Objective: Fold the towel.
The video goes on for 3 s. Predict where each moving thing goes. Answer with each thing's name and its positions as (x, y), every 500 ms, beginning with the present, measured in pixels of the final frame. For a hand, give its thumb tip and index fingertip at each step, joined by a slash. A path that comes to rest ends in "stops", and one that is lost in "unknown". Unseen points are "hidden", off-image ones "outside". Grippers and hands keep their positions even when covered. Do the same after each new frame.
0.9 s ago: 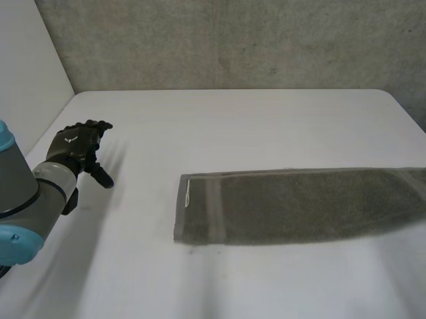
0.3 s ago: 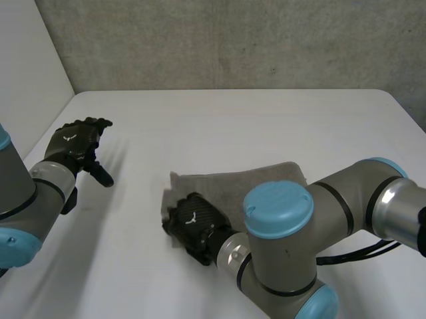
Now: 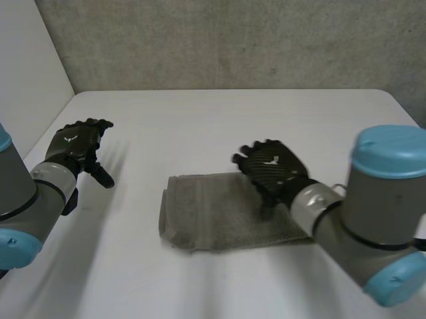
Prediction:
grey towel: (238, 207) (240, 204) (216, 211) (217, 217) (216, 218) (211, 223) (211, 223)
left robot hand: (111, 184)/(113, 124) (127, 194)/(132, 132) (124, 189)/(129, 126) (150, 176)/(155, 110) (205, 220)/(208, 162) (179, 230)/(178, 170) (142, 149)/(145, 72)
right robot hand: (266, 217)/(234, 158) (320, 214)/(311, 193) (178, 239)/(164, 224) (237, 216)/(205, 153) (273, 211)/(255, 154) (250, 225)/(226, 168) (288, 137)/(272, 64)

